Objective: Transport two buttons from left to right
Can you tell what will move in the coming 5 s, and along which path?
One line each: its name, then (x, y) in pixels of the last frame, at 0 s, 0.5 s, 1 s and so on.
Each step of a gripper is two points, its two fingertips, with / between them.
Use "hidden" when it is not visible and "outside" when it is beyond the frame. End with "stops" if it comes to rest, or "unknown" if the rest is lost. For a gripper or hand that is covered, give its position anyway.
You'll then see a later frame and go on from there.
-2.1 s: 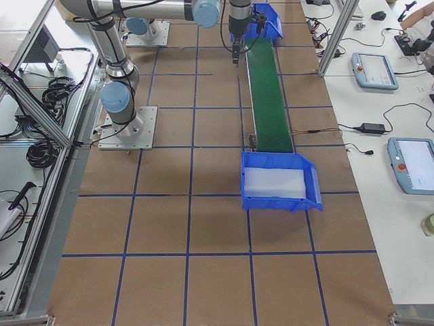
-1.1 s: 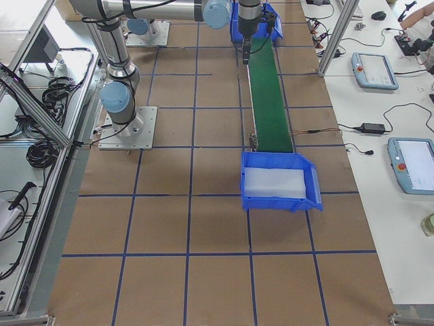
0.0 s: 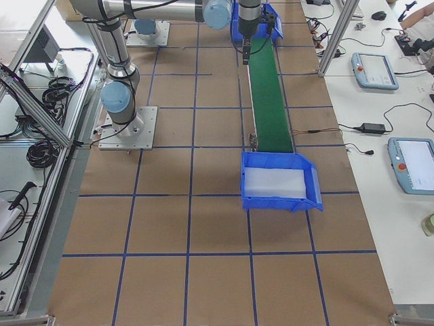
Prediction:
right gripper: outside outside outside outside outside (261, 31)/(261, 27) (261, 36)/(261, 33) (260, 44)/(260, 40) (259, 51)/(259, 47) outside outside

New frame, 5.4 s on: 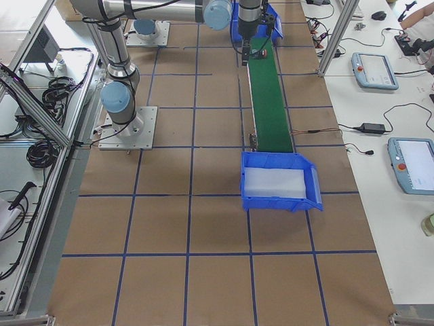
red-capped push button: (260, 54) (260, 56) (260, 57) (261, 59) (261, 61) (261, 62) (262, 65) hidden hidden hidden hidden
left gripper: (245, 66)/(245, 62) (245, 67)/(245, 63) (245, 68)/(245, 64) (248, 71)/(248, 68) (252, 75)/(252, 71) (257, 81)/(257, 76) (264, 89)/(264, 84) (267, 93)/(267, 88) (268, 95)/(268, 90) (269, 97)/(269, 92) (271, 98)/(271, 94)
right gripper: outside outside (259, 29)/(259, 25) (259, 35)/(259, 32) (259, 44)/(259, 40) (259, 50)/(259, 46) outside outside (256, 19)/(256, 16) outside outside

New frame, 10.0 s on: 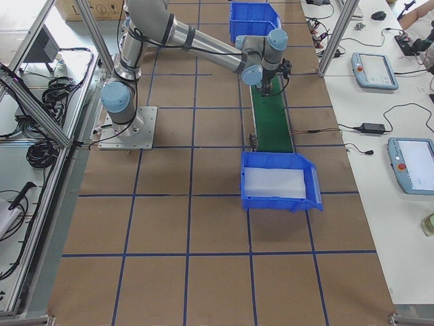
red-capped push button: (266, 88) (266, 89) (266, 91) (270, 91) (276, 91) (280, 101) (283, 130) (286, 160) (287, 173) (288, 184) (288, 190)
left gripper: (264, 96)/(264, 90) (264, 97)/(264, 91) (263, 97)/(263, 91) (266, 97)/(266, 91) (271, 97)/(271, 92) (274, 108)/(274, 102) (277, 138)/(277, 132) (279, 169)/(279, 162) (282, 181)/(281, 174) (284, 191)/(283, 184) (288, 187)/(287, 180)

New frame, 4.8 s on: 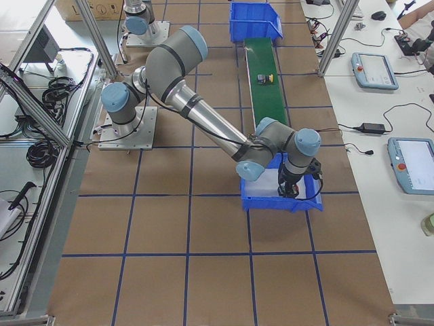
yellow-capped push button: (265, 79) hidden hidden hidden (267, 87) (267, 88) (267, 90) (267, 92) (268, 94) (272, 101) (280, 112)
left gripper: (285, 197)/(285, 190) (291, 172)/(290, 164) (296, 148)/(295, 139) (286, 123)/(285, 116) (275, 103)/(274, 97) (271, 99)/(271, 93) (268, 97)/(268, 91) (268, 98)/(267, 92) (267, 99)/(267, 94) (270, 105)/(270, 100) (278, 117)/(278, 111)

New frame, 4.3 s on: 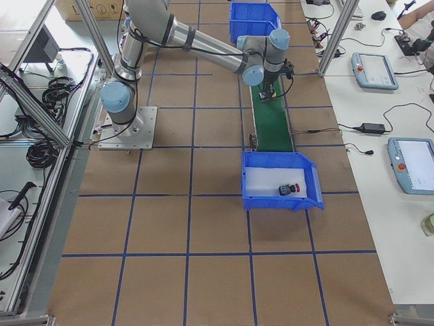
yellow-capped push button: (268, 95) (276, 107) (284, 118) (289, 132) (284, 153) (280, 174) (276, 180) (272, 180) (270, 177) (268, 175) (267, 174)
left gripper: (267, 100)/(267, 94) (274, 111)/(274, 106) (282, 123)/(281, 117) (287, 137)/(286, 131) (284, 158)/(283, 151) (281, 178)/(279, 171) (282, 185)/(279, 176) (281, 171)/(277, 162) (277, 135)/(274, 127) (273, 98)/(271, 91) (264, 71)/(263, 66)

